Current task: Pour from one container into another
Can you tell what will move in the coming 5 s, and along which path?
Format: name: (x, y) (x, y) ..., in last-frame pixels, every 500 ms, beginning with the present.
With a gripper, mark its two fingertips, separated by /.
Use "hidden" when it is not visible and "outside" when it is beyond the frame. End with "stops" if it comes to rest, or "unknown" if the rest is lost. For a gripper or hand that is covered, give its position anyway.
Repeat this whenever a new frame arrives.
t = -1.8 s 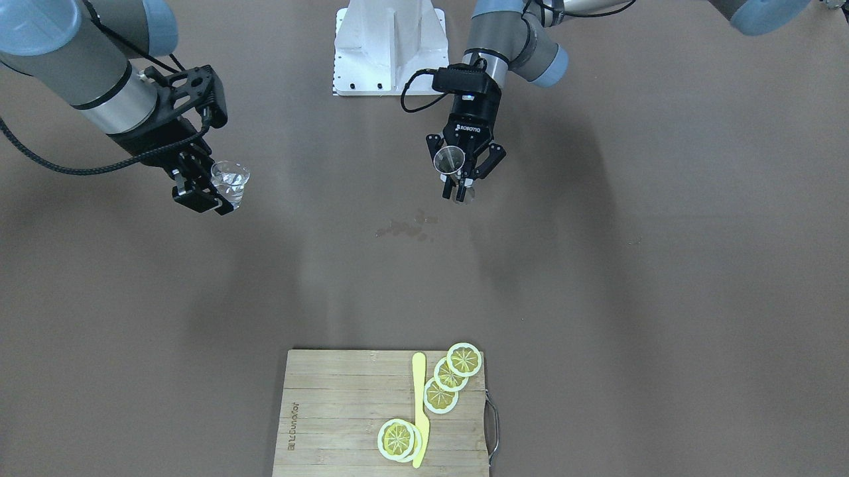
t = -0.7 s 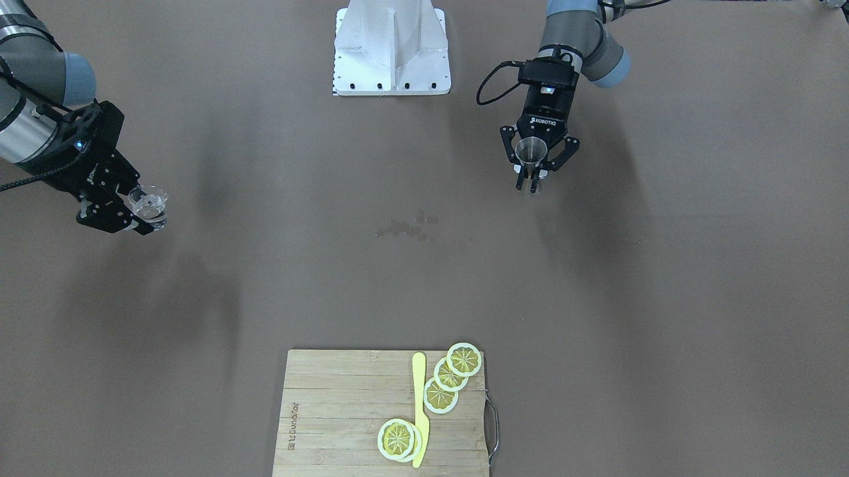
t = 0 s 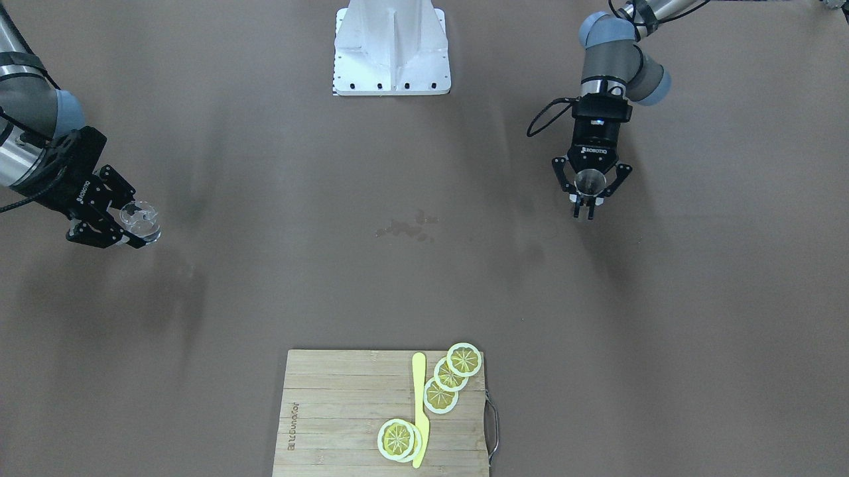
small clear glass cup: (141, 223) (134, 226) (127, 229) (122, 234) stops
steel jigger: (586, 193) (614, 218) (642, 243) (653, 258) (653, 260) (659, 258) (651, 254) (643, 251) (634, 247) (624, 243) (618, 241)
robot's left gripper: (592, 222)/(580, 221) (633, 252)/(622, 251) (656, 279)/(645, 279) (647, 290)/(636, 290) (657, 287)/(645, 286) (664, 285)/(653, 286) (651, 279)/(640, 281) (642, 276)/(631, 277) (640, 272)/(630, 274) (628, 265)/(618, 266) (623, 263)/(613, 264)
robot's right gripper: (149, 223)/(141, 244) (139, 230)/(131, 251) (136, 229)/(126, 250) (133, 231)/(123, 252) (133, 233)/(122, 254) (132, 233)/(122, 254) (131, 232)/(121, 253) (132, 227)/(117, 257) (131, 220)/(113, 259) (129, 214)/(111, 254) (101, 207)/(82, 249)

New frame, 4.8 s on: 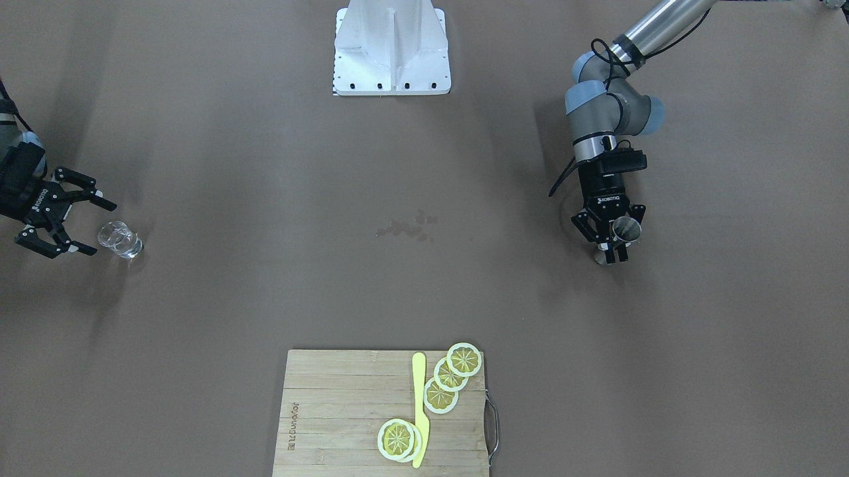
robot's left gripper: (623, 263)/(613, 265) (622, 262)/(612, 264) (629, 259)/(602, 263) (637, 242)/(591, 247) (629, 211)/(583, 213) (643, 175)/(596, 177) (651, 169)/(608, 166) (674, 175)/(631, 165) (716, 178)/(677, 169) (745, 170)/(712, 165) (760, 164)/(729, 165)
robot's right gripper: (114, 210)/(95, 251) (75, 207)/(51, 250) (39, 225)/outside outside outside outside outside outside outside outside outside

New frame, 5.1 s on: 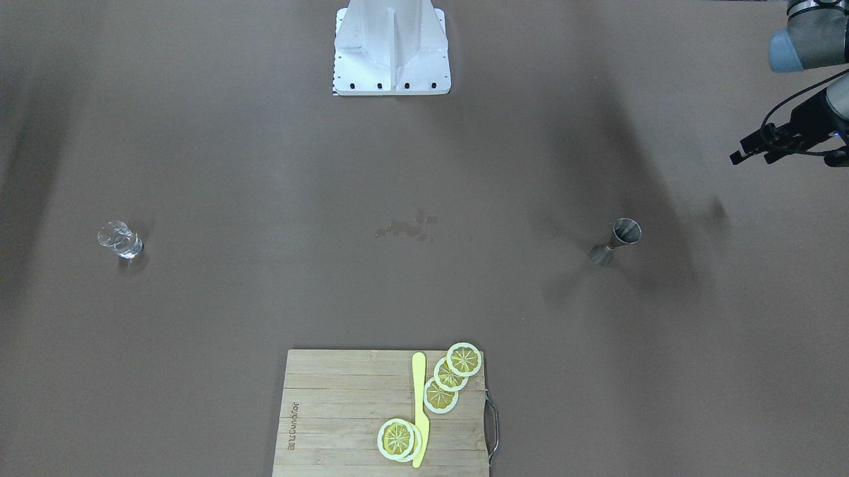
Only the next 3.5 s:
robot's left gripper: (762, 163)/(731, 163) (796, 147)/(761, 143) (847, 150)/(801, 139) outside/(840, 116) outside outside stops

